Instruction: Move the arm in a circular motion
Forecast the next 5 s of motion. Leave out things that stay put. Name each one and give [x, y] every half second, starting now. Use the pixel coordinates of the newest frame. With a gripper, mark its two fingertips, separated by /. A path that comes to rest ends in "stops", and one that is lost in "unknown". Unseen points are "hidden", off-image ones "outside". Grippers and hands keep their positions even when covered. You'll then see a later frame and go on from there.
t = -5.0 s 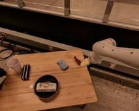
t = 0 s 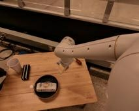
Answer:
robot's right gripper: [62, 73]/[73, 61] [65, 68]/[72, 62] [77, 57]/[78, 56] [85, 60]/[86, 60] [78, 66]/[79, 66] [71, 64]/[72, 63] [65, 68]/[65, 67] [57, 70]/[58, 70] [57, 69]/[58, 68] [69, 61]/[69, 60] [81, 61]/[81, 60]

